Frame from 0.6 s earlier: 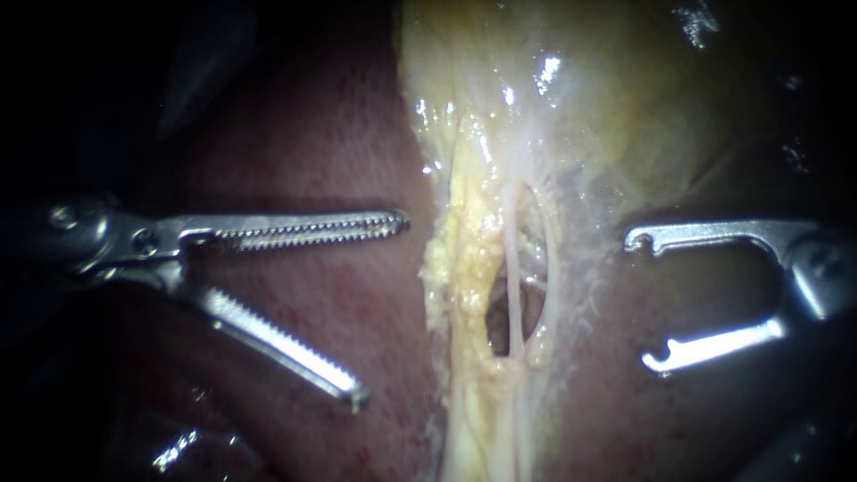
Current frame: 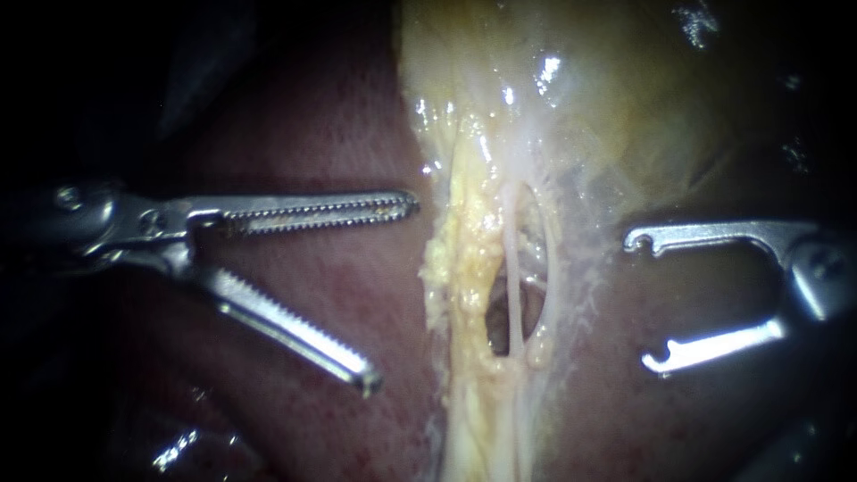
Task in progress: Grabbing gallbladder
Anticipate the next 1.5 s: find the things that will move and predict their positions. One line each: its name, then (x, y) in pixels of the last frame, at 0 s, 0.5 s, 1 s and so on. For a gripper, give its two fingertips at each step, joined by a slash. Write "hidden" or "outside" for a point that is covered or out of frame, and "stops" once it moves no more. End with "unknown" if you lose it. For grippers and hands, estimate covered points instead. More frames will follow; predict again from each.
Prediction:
left gripper: (416, 202)/(376, 384) (450, 193)/(416, 352) (450, 208)/(423, 349) (475, 237)/(473, 303)

